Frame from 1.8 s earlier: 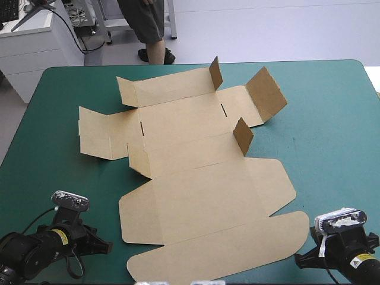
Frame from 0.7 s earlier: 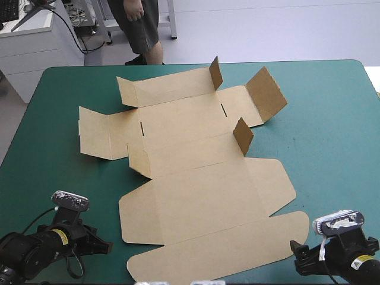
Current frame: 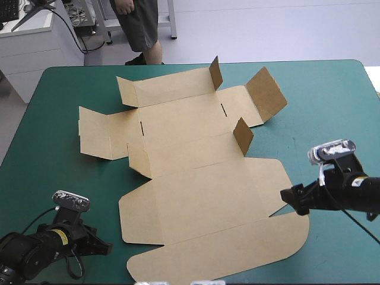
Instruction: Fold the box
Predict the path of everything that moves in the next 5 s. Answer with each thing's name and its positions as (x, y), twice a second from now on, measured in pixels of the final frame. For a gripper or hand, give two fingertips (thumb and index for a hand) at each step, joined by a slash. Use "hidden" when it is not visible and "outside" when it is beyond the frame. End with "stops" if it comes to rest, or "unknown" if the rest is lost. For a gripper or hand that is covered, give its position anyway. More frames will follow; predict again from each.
brown cardboard box: (197, 172) (197, 172) (197, 172) (197, 172) (197, 172) (200, 173) (206, 173) (208, 178) stops
left gripper: (112, 246)/(97, 232) (112, 246)/(97, 232) (112, 246)/(97, 232) (112, 246)/(97, 232) (112, 246)/(97, 232) (111, 242)/(97, 226) (110, 237)/(97, 219) stops
right gripper: (284, 198)/(281, 192) (272, 148)/(270, 143) (247, 137)/(250, 131) (237, 138)/(247, 134) (241, 139)/(246, 137) (232, 133)/(234, 131) (218, 126)/(219, 122) (210, 126)/(211, 122) (215, 124)/(217, 119) (221, 118)/(224, 111) (235, 101)/(243, 96)
human hand: (134, 9)/(129, 14) (132, 8)/(127, 13) (133, 9)/(129, 14) (133, 9)/(129, 14) (115, 8)/(111, 12) (111, 6)/(106, 10) (113, 4)/(109, 8) (118, 5)/(113, 8) (119, 6)/(114, 10) (121, 7)/(116, 10) (125, 6)/(120, 10)

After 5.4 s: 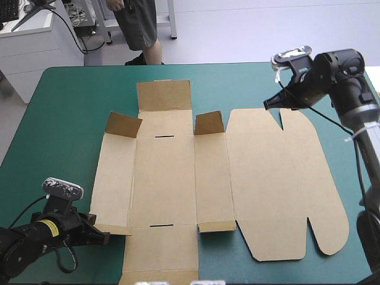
left gripper: (109, 236)/(96, 217) (109, 234)/(96, 216) (110, 228)/(98, 211) (116, 207)/(108, 192) (121, 183)/(115, 171) (104, 164)/(98, 155) (88, 164)/(77, 162) (106, 186)/(89, 193) (125, 193)/(109, 198) (123, 198)/(116, 198) (120, 197)/(115, 196)
right gripper: (266, 107)/(279, 102) (291, 176)/(310, 164) (305, 230)/(323, 210) (310, 245)/(328, 221) stops
human hand: (124, 7)/(119, 11) (123, 7)/(118, 11) (124, 7)/(119, 11) (124, 7)/(119, 11) (126, 7)/(122, 11) (127, 7)/(122, 11) (127, 7)/(122, 11) (127, 7)/(122, 11) outside outside (136, 14)/(131, 20)

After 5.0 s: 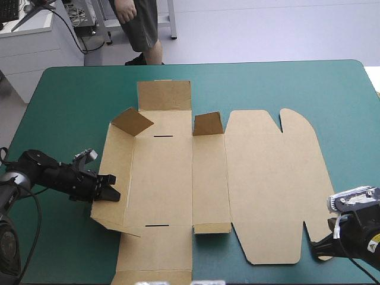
brown cardboard box: (208, 181) (186, 172) (195, 184) (202, 188) (205, 187) (205, 189) (200, 193) stops
left gripper: (120, 197)/(115, 196) (102, 157)/(98, 159) (123, 133)/(119, 131) (140, 122)/(138, 118) (150, 121)/(148, 116) (158, 127)/(157, 122) (164, 132)/(163, 127) stops
right gripper: (310, 245)/(328, 221) (310, 245)/(328, 221) (310, 245)/(328, 221) (310, 245)/(328, 221) (310, 244)/(328, 220) (309, 242)/(328, 219) (308, 242)/(327, 220) (304, 189)/(311, 172) (294, 132)/(293, 120) (270, 90)/(274, 81) (259, 96)/(262, 87)
human hand: (136, 14)/(131, 20) (111, 1)/(106, 2) (127, 9)/(122, 14) (117, 4)/(112, 7) (125, 8)/(121, 12) stops

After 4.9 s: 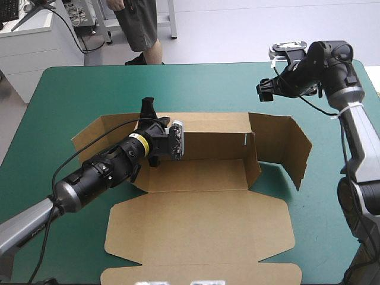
brown cardboard box: (200, 193) (198, 194) (195, 195) (193, 197) (192, 197) (192, 197) (192, 197) (190, 198) (194, 198) (213, 192) (214, 191)
left gripper: (164, 130)/(163, 126) (164, 130)/(163, 126) (164, 130)/(163, 126) (164, 130)/(163, 126) (164, 130)/(163, 126) (164, 130)/(163, 126) (164, 130)/(163, 126) (165, 134)/(165, 125) (172, 148)/(171, 124) (184, 155)/(184, 126) (157, 154)/(156, 124)
right gripper: (258, 92)/(261, 84) (262, 107)/(264, 97) (265, 123)/(267, 113) (264, 143)/(266, 134) (257, 159)/(261, 151) (248, 165)/(252, 160) (232, 158)/(236, 155) (242, 148)/(249, 144) (244, 147)/(253, 142) (253, 142)/(262, 138) (254, 142)/(263, 138)
human hand: (124, 7)/(119, 11) (128, 7)/(123, 11) (130, 7)/(125, 11) (132, 7)/(128, 11) (140, 7)/(136, 12) (151, 6)/(148, 12) (146, 8)/(142, 14) (128, 12)/(124, 16) (149, 10)/(145, 15) (143, 10)/(139, 15) (141, 10)/(137, 14)

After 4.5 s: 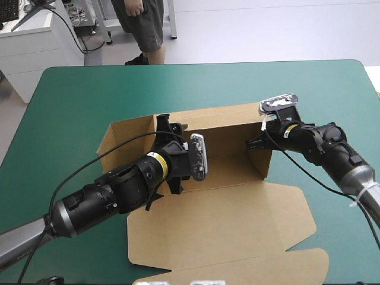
brown cardboard box: (213, 192) (214, 191) (214, 191) (214, 191) (217, 192) (220, 193) (221, 190) (218, 187) (214, 186) stops
left gripper: (186, 156)/(186, 126) (159, 154)/(158, 124) (130, 155)/(127, 125) (96, 171)/(83, 147) (95, 194)/(82, 170) stops
right gripper: (253, 142)/(262, 138) (254, 142)/(262, 138) (254, 142)/(263, 138) (254, 142)/(263, 138) (257, 144)/(266, 139) (260, 142)/(269, 138) (260, 134)/(269, 132) (250, 124)/(260, 123) (253, 118)/(258, 118) (262, 121)/(268, 122) (249, 128)/(255, 128)
human hand: (143, 10)/(139, 15) (142, 10)/(137, 15) (142, 10)/(138, 15) (152, 10)/(148, 16) (153, 12)/(149, 17) (149, 12)/(145, 18) (149, 13)/(145, 18) (145, 14)/(141, 18) (144, 14)/(139, 19) stops

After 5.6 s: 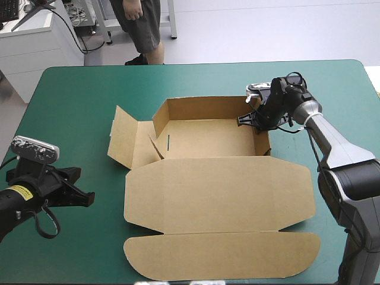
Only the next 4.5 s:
brown cardboard box: (213, 186) (228, 186) (244, 176) (262, 166) (268, 161) (260, 160) (253, 159) (246, 163) (238, 162) (235, 160)
left gripper: (94, 197)/(81, 171) (94, 197)/(81, 171) (99, 191)/(85, 168) (103, 184)/(90, 165) (105, 171)/(98, 157) (107, 154)/(107, 147) (116, 145)/(116, 141) (129, 141)/(129, 137) (138, 138)/(137, 134) (145, 133)/(144, 130)
right gripper: (256, 132)/(263, 130) (260, 121)/(266, 119) (291, 113)/(298, 110) (326, 105)/(334, 101) (343, 101)/(351, 96) (336, 99)/(344, 95) (328, 97)/(337, 93) (321, 100)/(329, 96) (306, 104)/(313, 101) (285, 101)/(292, 97)

